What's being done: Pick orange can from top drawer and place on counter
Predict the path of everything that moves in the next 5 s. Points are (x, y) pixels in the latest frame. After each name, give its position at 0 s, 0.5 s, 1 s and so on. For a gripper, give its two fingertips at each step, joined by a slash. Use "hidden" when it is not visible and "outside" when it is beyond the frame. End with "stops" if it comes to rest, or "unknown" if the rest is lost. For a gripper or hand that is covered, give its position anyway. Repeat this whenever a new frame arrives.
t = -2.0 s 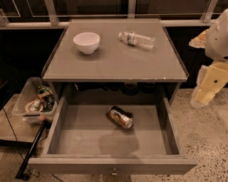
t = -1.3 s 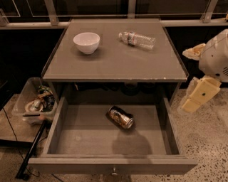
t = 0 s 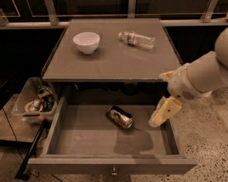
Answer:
robot gripper: (152, 124)/(159, 76) (141, 127)/(149, 84) (135, 131)/(144, 90) (132, 135)/(141, 94) (130, 137)/(139, 96) (128, 136)/(139, 97) (125, 135)/(138, 97) (122, 134)/(137, 99) (120, 134)/(135, 101) (118, 132)/(133, 103) (120, 126)/(130, 106)

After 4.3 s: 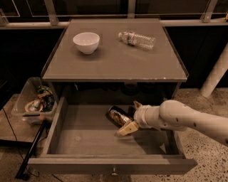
orange can: (121, 117) (121, 117) (121, 114) (122, 113) (123, 113) (127, 110) (133, 104) (138, 92) (139, 73) (137, 70) (131, 60)
robot gripper: (118, 134)/(134, 102) (119, 128)/(131, 105) (120, 123)/(129, 108) (121, 122)/(129, 108) (122, 122)/(130, 107) (126, 119)/(133, 104) (133, 114)/(139, 98) (140, 103)/(145, 86) (141, 85)/(146, 65) (139, 81)/(144, 62) (133, 70)/(138, 53)

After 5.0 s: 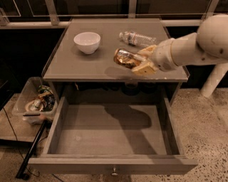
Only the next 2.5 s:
orange can: (131, 60) (131, 53) stops
robot gripper: (133, 70)/(138, 53) (131, 61)/(139, 48) (130, 59)/(140, 48) stops

